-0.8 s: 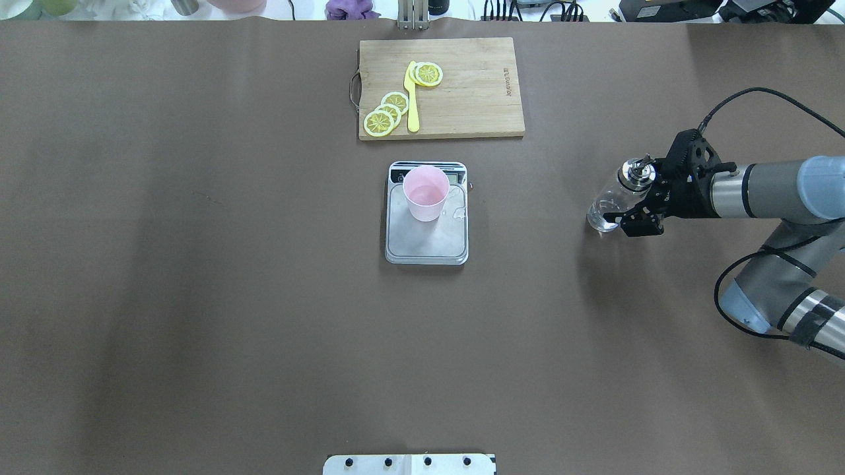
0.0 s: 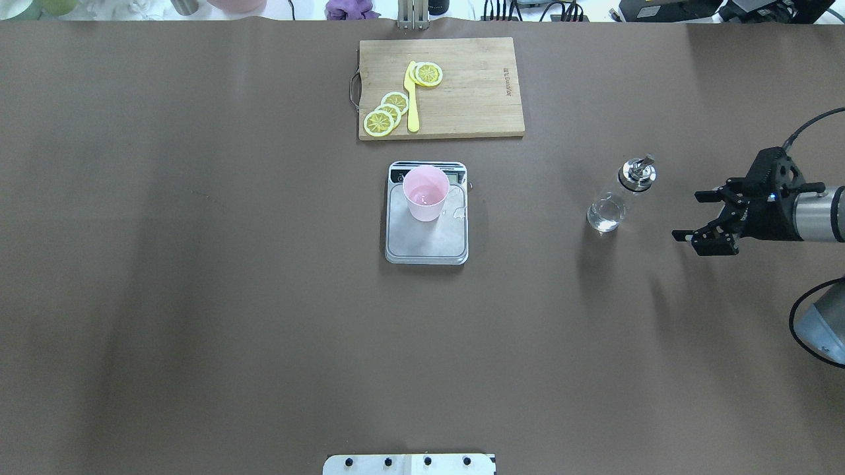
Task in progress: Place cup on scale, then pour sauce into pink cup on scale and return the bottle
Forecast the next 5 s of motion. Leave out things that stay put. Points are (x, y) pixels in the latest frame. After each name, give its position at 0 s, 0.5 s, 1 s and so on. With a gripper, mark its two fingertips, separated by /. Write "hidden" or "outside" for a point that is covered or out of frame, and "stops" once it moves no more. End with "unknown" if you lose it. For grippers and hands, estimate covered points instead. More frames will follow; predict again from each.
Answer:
robot's right gripper: (674, 233)/(695, 198) (735, 214)/(766, 193) (816, 191)/outside outside outside outside outside outside outside outside outside

